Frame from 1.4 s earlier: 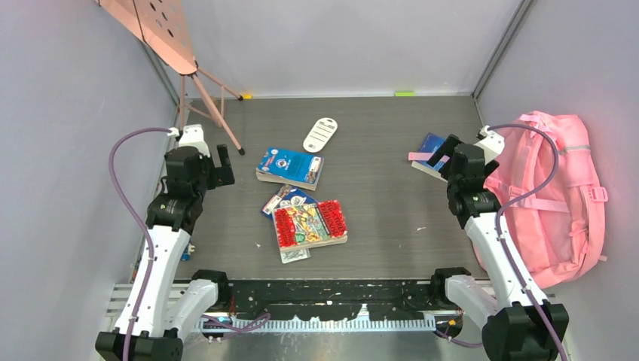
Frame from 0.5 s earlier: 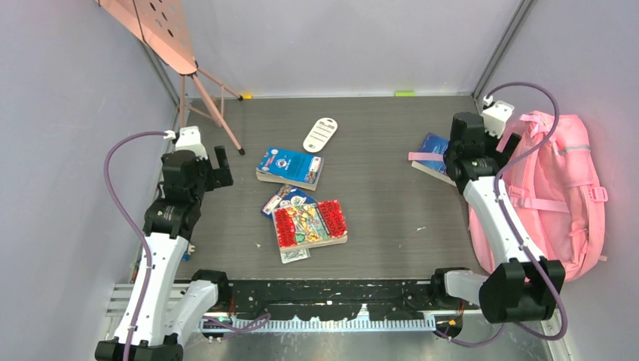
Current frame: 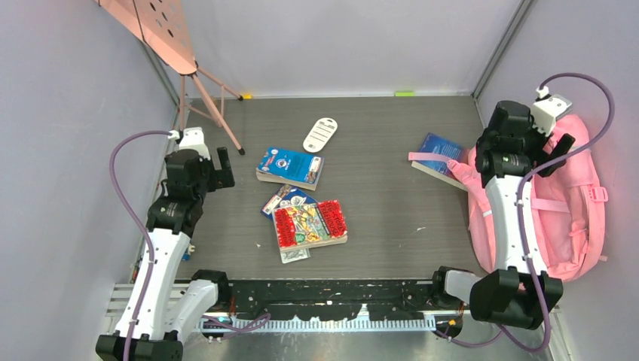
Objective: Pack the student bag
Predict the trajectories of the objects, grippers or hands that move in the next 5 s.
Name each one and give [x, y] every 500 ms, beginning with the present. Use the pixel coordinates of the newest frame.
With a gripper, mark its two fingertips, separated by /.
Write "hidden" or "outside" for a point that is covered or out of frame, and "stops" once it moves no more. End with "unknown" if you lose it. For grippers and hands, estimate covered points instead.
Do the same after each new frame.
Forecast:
pink backpack: [538, 199] [538, 200] [537, 201] [525, 191] [508, 177] [444, 175] [396, 179] [385, 181] [382, 183] [381, 181] [381, 177]
robot's left gripper: [194, 173]/[228, 169] [196, 175]/[229, 171] [200, 176]/[233, 173] [199, 176]/[232, 172] [203, 174]/[236, 171] [209, 173]/[241, 172] [213, 173]/[245, 173] [216, 173]/[247, 174] [216, 173]/[248, 173] [216, 173]/[248, 173] [223, 172]/[253, 175]
robot's right gripper: [534, 140]/[564, 162] [553, 147]/[582, 173] [567, 154]/[592, 180] [570, 164]/[571, 164] [501, 129]/[502, 129] [405, 130]/[405, 130] [341, 150]/[341, 150] [311, 156]/[331, 151] [333, 182]/[358, 173] [334, 230]/[356, 215] [353, 216]/[357, 213]

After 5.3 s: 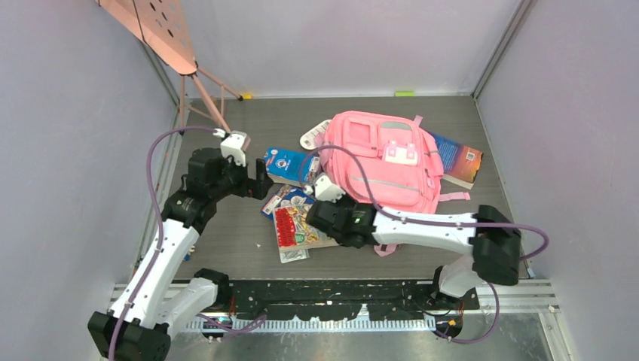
pink backpack: [381, 176] [367, 176] [352, 176] stops
robot's left gripper: [245, 173]/[273, 181] [291, 175]/[311, 188] [307, 178]/[320, 190] [313, 184]/[321, 191] [323, 191]/[323, 192] [313, 184]/[314, 185] [299, 174]/[300, 174] [283, 171]/[303, 181] [303, 186]/[315, 194] [312, 182]/[322, 191] [324, 192]/[325, 193]
robot's right gripper: [355, 201]/[357, 200] [359, 180]/[361, 179] [351, 192]/[352, 191] [350, 195]/[351, 193] [349, 195]/[351, 194] [349, 196]/[351, 194] [346, 199]/[347, 197] [341, 194]/[342, 193] stops

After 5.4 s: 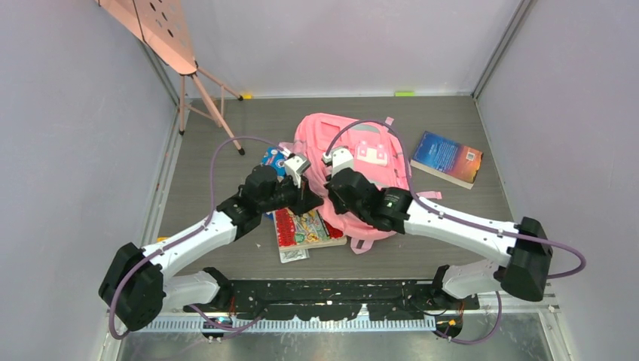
robot's left gripper: [322, 201]/[323, 201] [307, 201]/[307, 201] [300, 210]/[301, 210] [299, 211]/[300, 211] [298, 211]/[299, 211] [303, 214]/[303, 214] [325, 226]/[326, 226] [329, 224]/[334, 224] [292, 221]/[316, 224] [284, 194]/[307, 191] [288, 197]/[305, 195]
robot's right gripper: [333, 194]/[335, 193] [315, 192]/[317, 191] [325, 173]/[353, 166] [335, 196]/[357, 182] [337, 200]/[344, 193] [335, 194]/[336, 193] [330, 193]/[331, 193] [328, 191]/[331, 189] [335, 171]/[360, 166] [342, 188]/[361, 190] [318, 222]/[333, 222]

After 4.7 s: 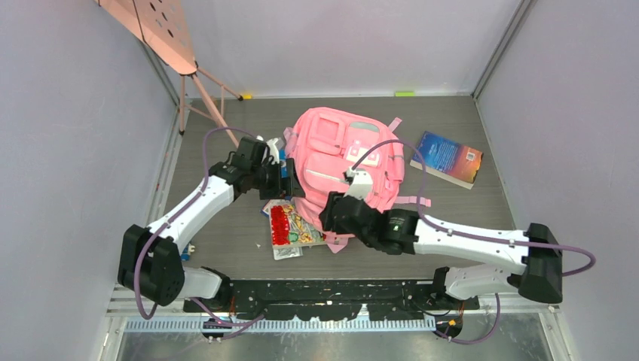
robot's left gripper: [286, 197]/[305, 194] [290, 196]/[305, 195] [298, 196]/[301, 196] [295, 193]/[296, 193] [286, 187]/[287, 187] [287, 188]/[288, 188] [282, 178]/[303, 193] [312, 189]/[324, 204] [328, 200]/[338, 214] [336, 210]/[339, 214] [333, 197]/[334, 197]
robot's right gripper: [322, 214]/[337, 214] [322, 221]/[336, 221] [324, 222]/[333, 221] [331, 221]/[332, 221] [341, 210]/[342, 210] [351, 219]/[352, 219] [357, 218]/[357, 218] [357, 220]/[358, 220] [358, 220]/[359, 220] [358, 220]/[359, 220] [361, 210]/[362, 211]

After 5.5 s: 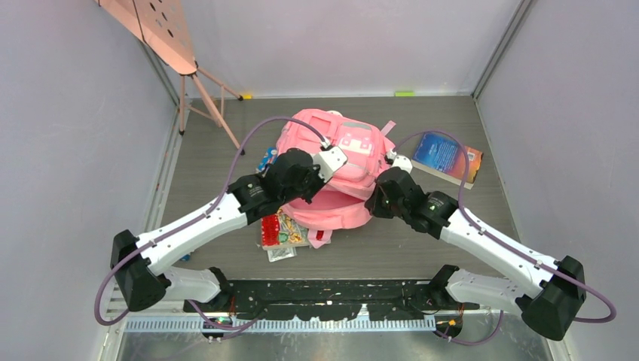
pink backpack: [334, 170] [331, 167] [328, 164] [326, 164] [324, 164] [322, 160] [320, 157] [319, 154] stops
robot's left gripper: [320, 179]/[321, 179] [316, 166]/[317, 167] [315, 164]/[316, 165] [313, 163]/[314, 164] [312, 164]/[313, 164] [311, 161]/[311, 161] [308, 146]/[309, 146] [305, 154]/[306, 154] stops
robot's right gripper: [369, 205]/[370, 205] [379, 190]/[380, 190] [383, 170]/[384, 170] [384, 167]/[385, 167] [384, 160]/[386, 160] [385, 154]/[396, 153] [371, 171]/[394, 178] [330, 227]/[348, 231] [315, 229]/[334, 235] [310, 228]/[324, 234] [318, 228]/[321, 230]

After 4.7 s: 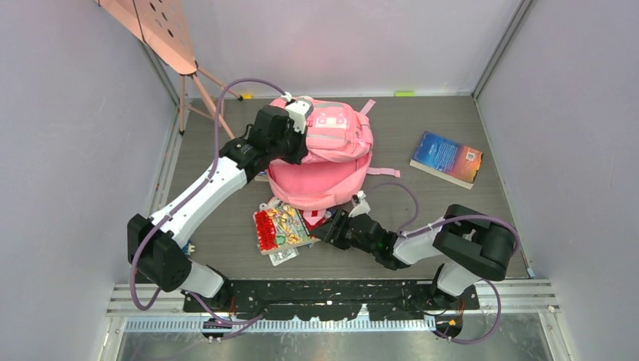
red illustrated book: [291, 227] [300, 231] [333, 221] [338, 207] [314, 193] [316, 190] [328, 163] [316, 148] hidden hidden hidden
clear plastic stationery packet: [277, 233] [287, 239] [303, 245] [304, 250] stops
robot's right gripper: [311, 231]/[320, 235] [324, 228]/[328, 229] [358, 218]/[363, 219] [364, 208]/[369, 208] [337, 189]/[341, 190] [340, 195]/[344, 197] [349, 169]/[352, 173] [337, 154]/[338, 157] [331, 151]/[333, 154] [327, 143]/[330, 146] [323, 146]/[340, 155]

